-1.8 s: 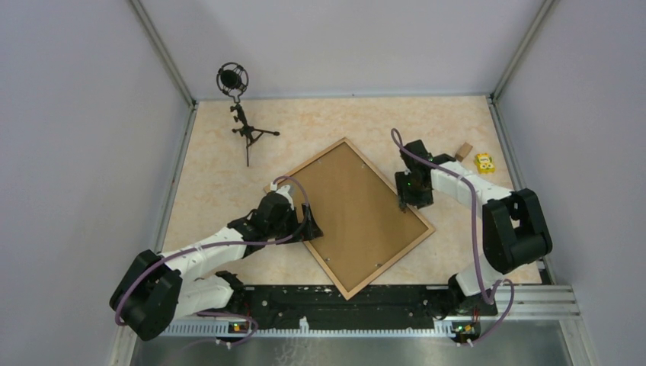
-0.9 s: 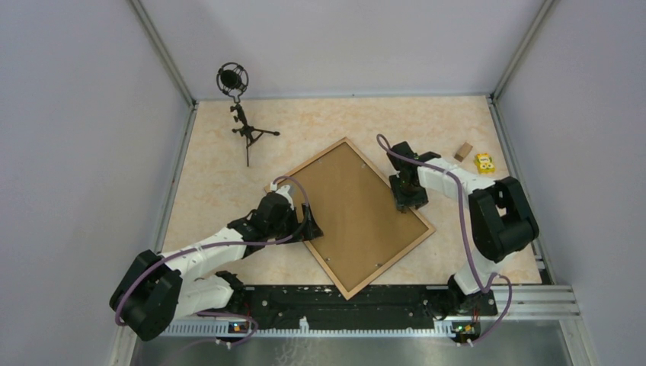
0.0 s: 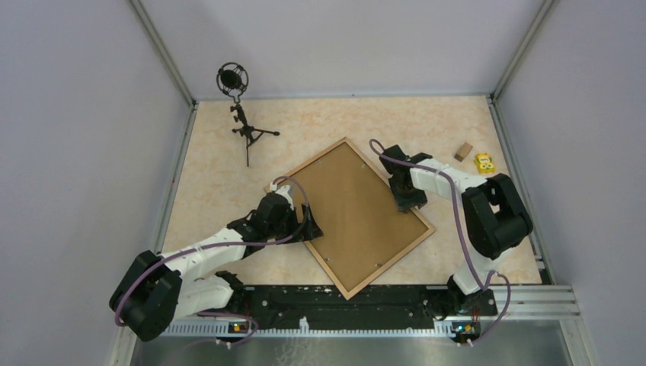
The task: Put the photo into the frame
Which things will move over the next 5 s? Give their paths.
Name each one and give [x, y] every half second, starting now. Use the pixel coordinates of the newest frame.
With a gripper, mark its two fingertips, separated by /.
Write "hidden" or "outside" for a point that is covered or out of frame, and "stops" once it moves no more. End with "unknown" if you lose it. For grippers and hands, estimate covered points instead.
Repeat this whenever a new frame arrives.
robot's right gripper: [407, 210]/[418, 207] [404, 212]/[416, 208] [402, 211]/[415, 207] [406, 210]/[414, 207] [410, 208]/[413, 207] [401, 210]/[415, 206] [404, 208]/[414, 205] [405, 208]/[414, 205] [407, 207]/[413, 204] [406, 207]/[415, 203] [371, 209]/[396, 205]

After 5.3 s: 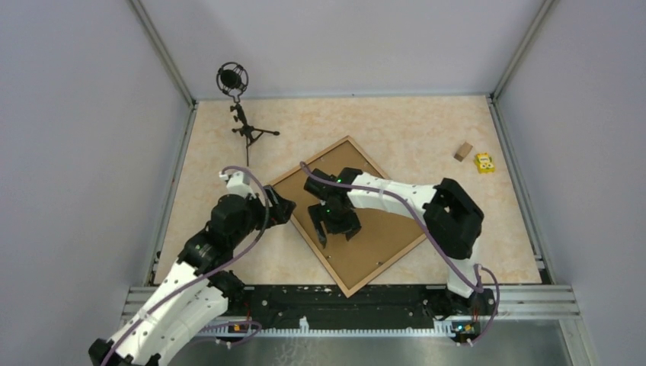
blue picture frame with brown backing: [350, 211] [350, 211] [350, 211] [353, 205] [358, 185] [358, 187] [358, 188] [349, 182] [342, 180] [343, 179] [342, 173]
robot's left gripper: [269, 208]/[293, 203] [239, 197]/[264, 190] [238, 199]/[263, 192] [227, 191]/[252, 183] [254, 191]/[277, 179] [303, 200]/[322, 186] [316, 194]/[324, 186] [311, 188]/[315, 184] [308, 182]/[312, 177] stops
robot's right gripper: [325, 245]/[347, 239] [318, 266]/[329, 262] [325, 264]/[330, 261] [325, 254]/[326, 253] [324, 213]/[325, 213] [326, 217]/[327, 216] [327, 216]/[327, 216] [334, 213]/[352, 203] [362, 241]/[371, 207] [351, 246]/[357, 214] [355, 225]/[360, 213]

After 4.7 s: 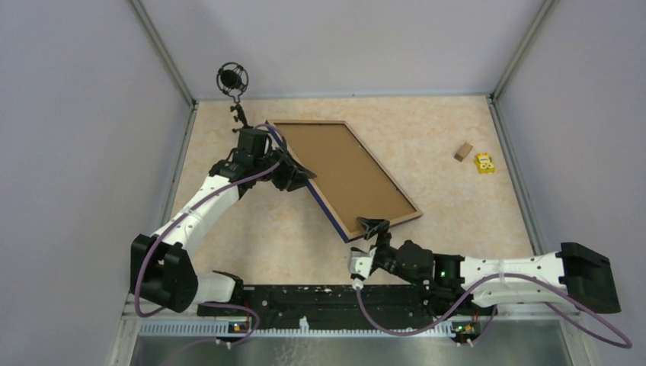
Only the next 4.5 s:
blue picture frame with brown backing: [342, 178] [342, 169] [359, 149] [369, 150] [369, 150] [360, 145] [363, 144] [364, 145] stops
robot's left gripper: [311, 180]/[314, 175] [311, 176]/[314, 171] [301, 168]/[314, 146] [276, 147]/[293, 134] [252, 147]/[271, 140] [247, 147]/[270, 142] [266, 154]/[290, 148] [268, 157]/[292, 152] [266, 155]/[291, 151] [246, 125]/[273, 128]
robot's right gripper: [351, 244]/[358, 217] [357, 216]/[359, 213] [366, 196]/[371, 192] [405, 180]/[410, 179] [405, 143]/[409, 144] [414, 138]/[416, 141] [418, 139]/[420, 142] [425, 146]/[435, 153] [432, 141]/[460, 149] [435, 149]/[468, 150]

